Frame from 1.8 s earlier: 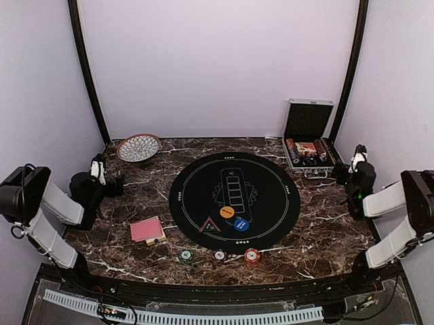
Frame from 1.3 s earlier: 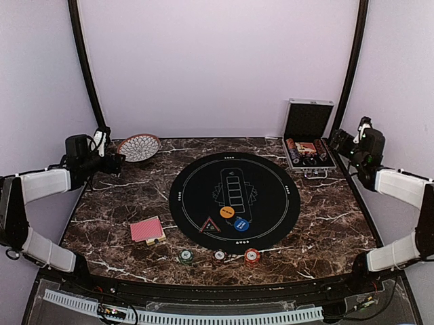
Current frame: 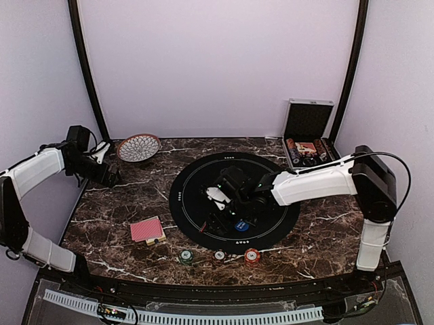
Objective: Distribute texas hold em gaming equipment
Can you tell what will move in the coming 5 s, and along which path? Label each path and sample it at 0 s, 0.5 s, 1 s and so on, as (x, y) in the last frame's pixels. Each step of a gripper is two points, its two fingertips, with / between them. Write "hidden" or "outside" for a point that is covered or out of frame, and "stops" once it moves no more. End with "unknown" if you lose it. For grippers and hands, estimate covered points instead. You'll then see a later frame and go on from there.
red and black triangular marker: (210, 226) (209, 224) (206, 220) (192, 208) (181, 199) stops
robot's left gripper: (101, 173)/(121, 180) (104, 172)/(122, 180) (106, 172)/(123, 181) (109, 173)/(126, 184) (111, 174)/(126, 186) (113, 176)/(128, 189) stops
robot's right gripper: (207, 229)/(221, 216) (210, 234)/(221, 222) (208, 226)/(214, 220) (192, 213)/(198, 209) (182, 206)/(190, 199) (206, 202)/(225, 192) (218, 220)/(236, 210) (225, 214)/(239, 207) (224, 214)/(241, 207) (223, 211)/(237, 206) (226, 203)/(242, 198)

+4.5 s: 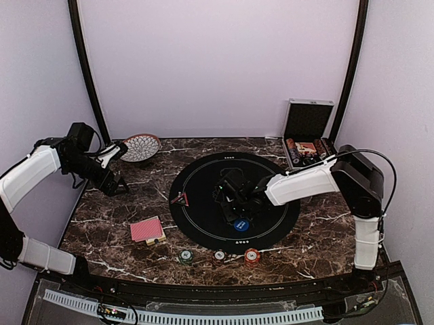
blue small blind button: (241, 225) (241, 225) (241, 225) (241, 225) (241, 225) (241, 225) (241, 225) (241, 225) hidden hidden (270, 234)
robot's right gripper: (223, 211)/(237, 206) (226, 203)/(242, 198) (231, 203)/(243, 200) (232, 192)/(240, 191) (229, 178)/(238, 177) (232, 175)/(243, 174) (223, 208)/(239, 202) (227, 217)/(242, 210) (236, 224)/(248, 217) (256, 229)/(266, 223) (261, 230)/(276, 221)

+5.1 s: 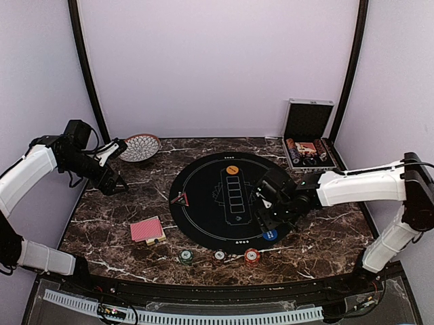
red poker chip stack: (252, 256) (252, 256) hidden hidden hidden hidden hidden hidden hidden (247, 177) (247, 177)
robot's right gripper: (258, 223)/(275, 213) (241, 245)/(264, 226) (239, 259)/(258, 240) (243, 261)/(257, 246) (245, 258)/(254, 249) (245, 257)/(253, 248) (242, 216)/(252, 210) (243, 173)/(252, 170) (240, 171)/(249, 169) (240, 175)/(251, 172) (237, 168)/(252, 164)

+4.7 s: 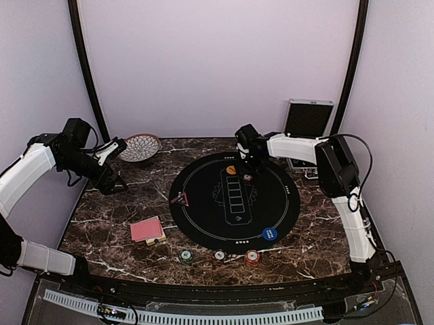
red poker chip stack: (252, 258) (252, 258) (252, 258) hidden hidden hidden hidden (201, 233) (200, 232) (199, 232) hidden
robot's right gripper: (238, 174)/(252, 170) (229, 175)/(247, 167) (236, 246)/(257, 229) (239, 259)/(258, 242) (242, 262)/(257, 248) (245, 259)/(254, 251) (243, 254)/(252, 246) (209, 235)/(218, 227) (176, 215)/(185, 208) (184, 219)/(192, 213) (198, 227)/(206, 221)

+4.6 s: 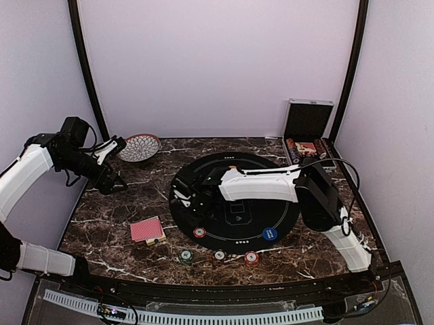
robot's right gripper: (188, 222)/(196, 215) (197, 228)/(205, 221) (195, 235)/(203, 227) (197, 237)/(207, 228) (193, 238)/(206, 226) (203, 243)/(214, 233) (201, 239)/(208, 232) stops

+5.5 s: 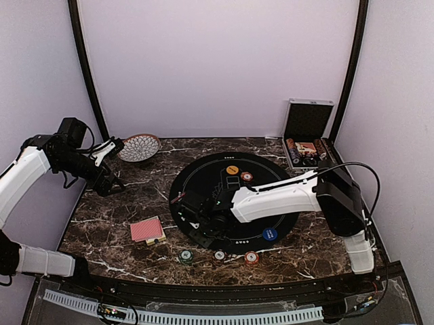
robot's right gripper: (200, 237)/(205, 231) (186, 227)/(191, 222) (183, 222)/(191, 213) (191, 208)/(205, 196) (206, 223)/(216, 215) (200, 221)/(207, 214) (196, 219)/(205, 211) (221, 225)/(239, 209) (238, 253)/(257, 235) (243, 259)/(259, 244) (244, 261)/(256, 249)

